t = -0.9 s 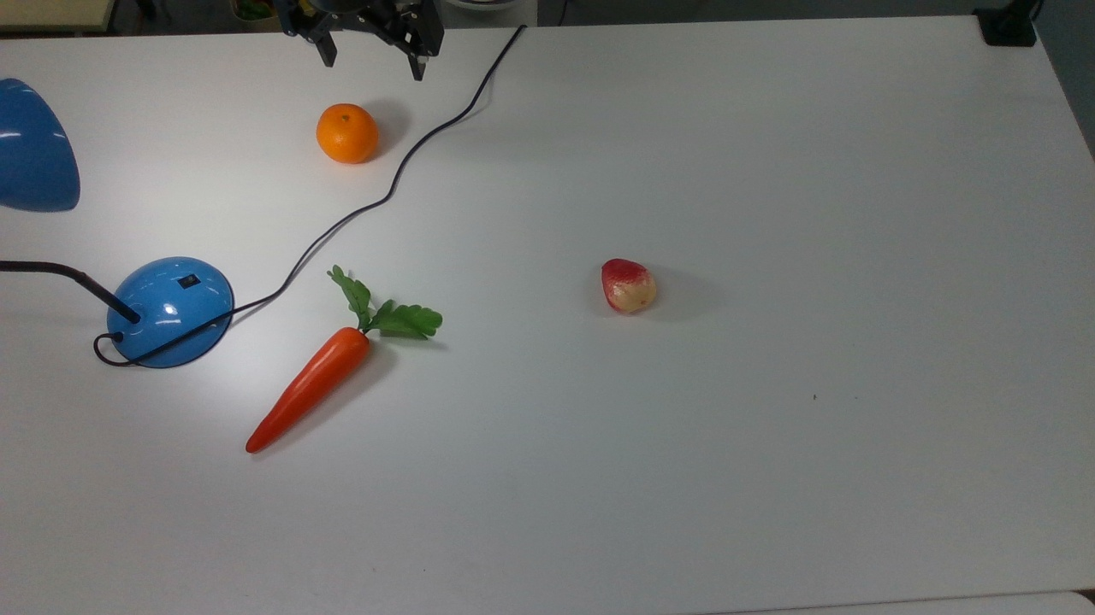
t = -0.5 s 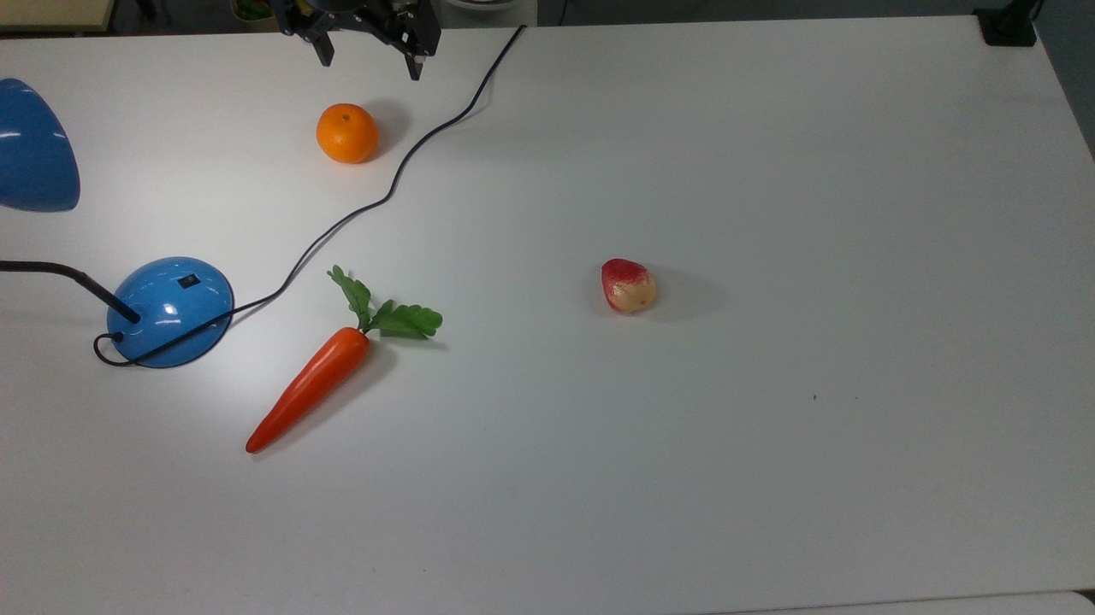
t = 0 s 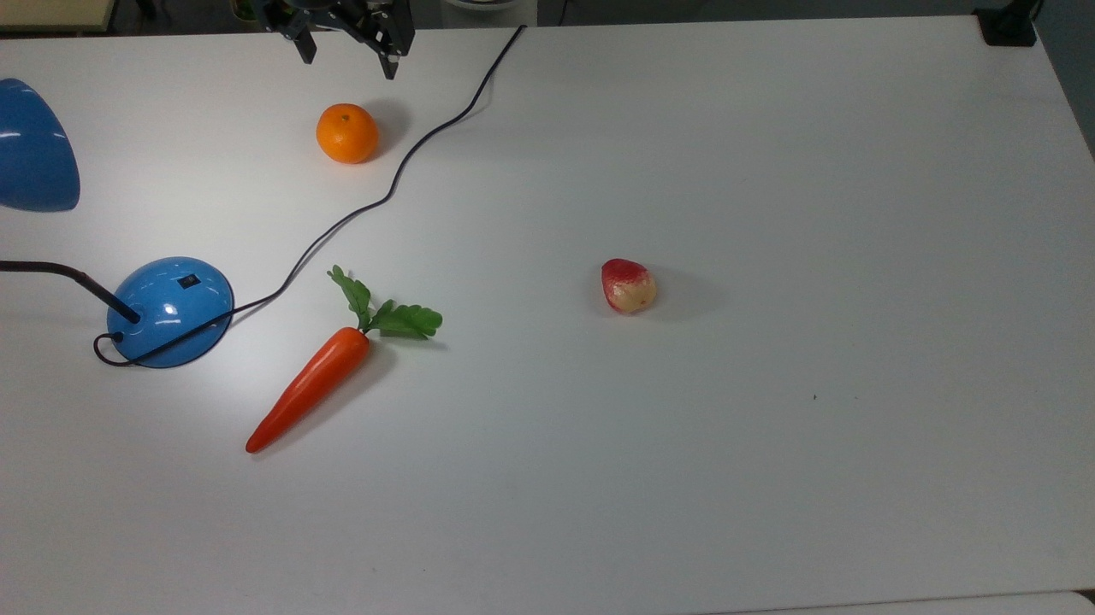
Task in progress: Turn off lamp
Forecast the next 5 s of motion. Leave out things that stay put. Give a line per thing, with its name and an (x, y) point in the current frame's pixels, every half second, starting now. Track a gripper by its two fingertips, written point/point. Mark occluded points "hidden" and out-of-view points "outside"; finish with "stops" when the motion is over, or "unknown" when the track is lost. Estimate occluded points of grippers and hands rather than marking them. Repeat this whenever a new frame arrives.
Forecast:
gripper: (311, 57)/(387, 70) (278, 90)/(289, 93) (222, 128)/(222, 129) (181, 171)/(182, 171) (195, 228)/(196, 229) (189, 271)/(190, 271) (186, 277)/(186, 278) (193, 282)/(194, 282) (198, 280)/(198, 281) (204, 276)/(204, 276) (269, 214)/(271, 216)

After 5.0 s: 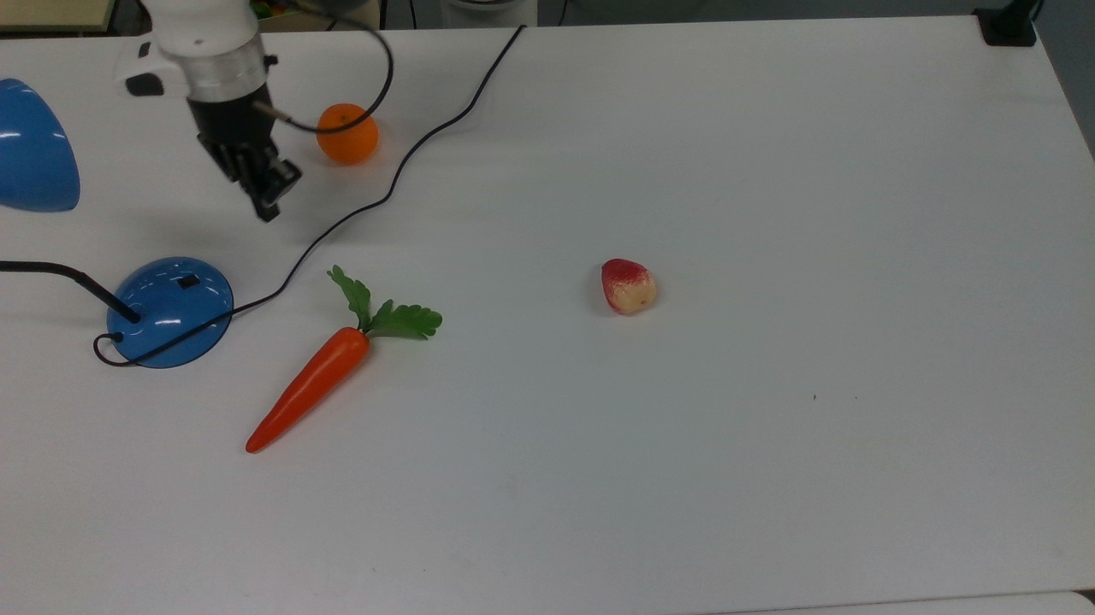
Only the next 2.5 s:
gripper: (264, 218)/(267, 219) (336, 124)/(395, 139) (352, 28)/(435, 29) (317, 3)/(404, 2) outside outside

